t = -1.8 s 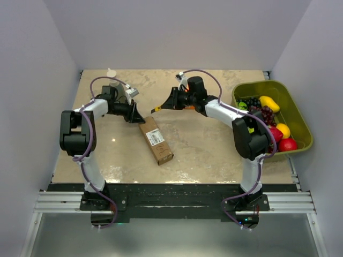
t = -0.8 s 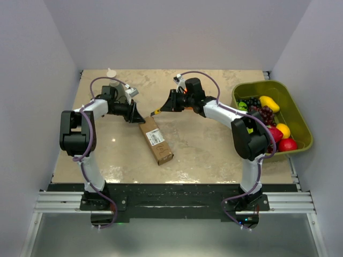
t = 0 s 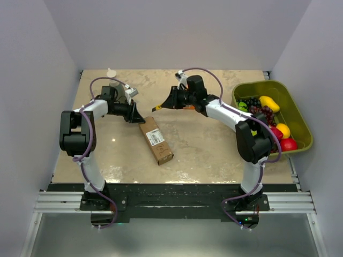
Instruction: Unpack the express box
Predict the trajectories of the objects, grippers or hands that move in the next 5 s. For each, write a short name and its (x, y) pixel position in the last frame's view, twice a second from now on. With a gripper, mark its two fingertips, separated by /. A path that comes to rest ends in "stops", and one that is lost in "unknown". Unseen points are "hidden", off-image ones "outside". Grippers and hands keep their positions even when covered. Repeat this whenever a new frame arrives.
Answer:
yellow utility knife: (160, 107) (159, 109) (159, 110) (159, 111) (159, 110) (158, 110) (158, 110) (158, 111) (159, 112) (161, 114) (166, 124)
robot's right gripper: (162, 106)/(164, 106) (161, 108)/(163, 107) (161, 109)/(162, 109) (161, 110)/(162, 110) (161, 110)/(162, 110) (161, 108)/(162, 108) (160, 109)/(161, 109) (160, 110)/(161, 109) (160, 110)/(162, 110) (162, 113)/(164, 113) (167, 124)/(168, 123)

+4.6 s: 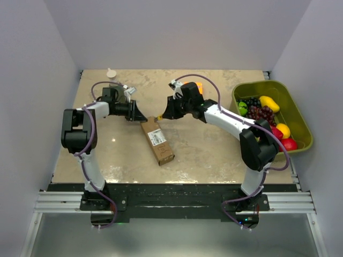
brown cardboard box with white label: (157, 141) (157, 141) (157, 141) (155, 143) (145, 143) (131, 142) (132, 141) (132, 139) (134, 138) (135, 137) (139, 136)
yellow utility knife: (162, 117) (168, 127) (184, 111) (187, 107) (189, 104) (188, 104) (189, 103) (189, 103) (185, 101) (172, 98) (163, 106)
robot's left gripper: (146, 120)/(147, 120) (146, 120)/(147, 121) (134, 112)/(147, 114) (141, 136)/(156, 135) (132, 139)/(136, 137) (121, 140)/(122, 139) (107, 127)/(117, 127) (127, 129)/(138, 134) (169, 116)/(165, 131) (111, 100)/(113, 103) (107, 154)/(107, 154)
robot's right gripper: (163, 117)/(165, 117) (170, 128)/(171, 127) (185, 112)/(187, 111) (191, 105)/(193, 104) (190, 104)/(192, 104) (190, 106)/(192, 105) (190, 103)/(192, 102) (189, 101)/(191, 100) (197, 101)/(199, 100) (185, 96)/(186, 96) (159, 103)/(160, 102)

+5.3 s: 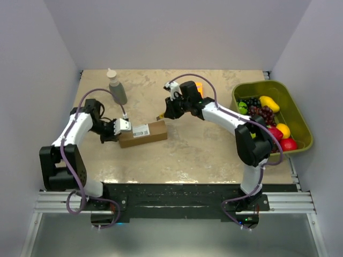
brown cardboard box with white label: (143, 134) (151, 134) (159, 135) (163, 138) (167, 143) (171, 147) (172, 147) (173, 148) (174, 147) (173, 144) (171, 139)
yellow utility knife: (163, 116) (168, 107) (173, 98) (173, 99) (171, 103) (169, 106) (167, 108) (173, 108) (181, 106) (183, 103) (185, 101)
robot's left gripper: (117, 140)/(117, 140) (138, 115)/(138, 116) (128, 108)/(135, 114) (139, 117)/(147, 121) (147, 125)/(150, 128) (156, 129)/(158, 130) (150, 131)/(153, 132) (153, 129)/(158, 133) (162, 124)/(167, 126) (147, 125)/(154, 126) (143, 135)/(152, 135)
robot's right gripper: (165, 115)/(167, 114) (181, 122)/(182, 120) (176, 98)/(178, 97) (189, 74)/(191, 73) (170, 101)/(172, 99) (169, 108)/(171, 106) (168, 110)/(170, 109) (169, 108)/(170, 106) (184, 105)/(186, 104) (182, 104)/(184, 103) (187, 101)/(188, 100)

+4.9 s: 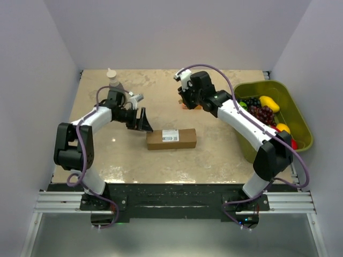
brown cardboard box with white label: (171, 139) (167, 140) (163, 141) (163, 141) (163, 141) (163, 141) (164, 142) (166, 145) (167, 146) stops
yellow utility knife: (183, 101) (194, 111) (195, 113) (178, 107) (164, 114) (166, 101) (166, 99) (164, 111) (164, 116) (163, 121) (163, 123)
robot's left gripper: (144, 130)/(153, 130) (147, 136)/(152, 136) (153, 119)/(155, 120) (148, 126)/(151, 128) (151, 145)/(154, 148) (146, 125)/(150, 132) (151, 123)/(156, 125) (154, 127)/(158, 127) stops
robot's right gripper: (185, 101)/(186, 100) (203, 118)/(205, 117) (196, 105)/(198, 104) (178, 109)/(180, 108) (160, 114)/(162, 112) (172, 98)/(174, 97) (167, 101)/(169, 100) (160, 114)/(162, 112) (165, 114)/(167, 113) (163, 120)/(165, 118) (163, 119)/(165, 118)

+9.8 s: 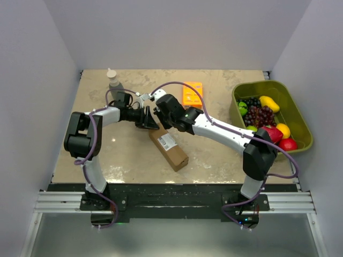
yellow utility knife: (163, 124) (163, 124) (163, 124) (163, 124) (163, 124) (163, 124) (163, 124) (162, 124) (165, 124) (172, 132) (179, 143)
robot's right gripper: (163, 121)/(165, 120) (163, 121)/(165, 120) (163, 121)/(165, 120) (163, 122)/(165, 120) (163, 121)/(165, 120) (163, 121)/(165, 120) (163, 121)/(165, 120) (163, 121)/(165, 120) (165, 124)/(167, 122) (171, 133)/(173, 132) (180, 144)/(181, 143)

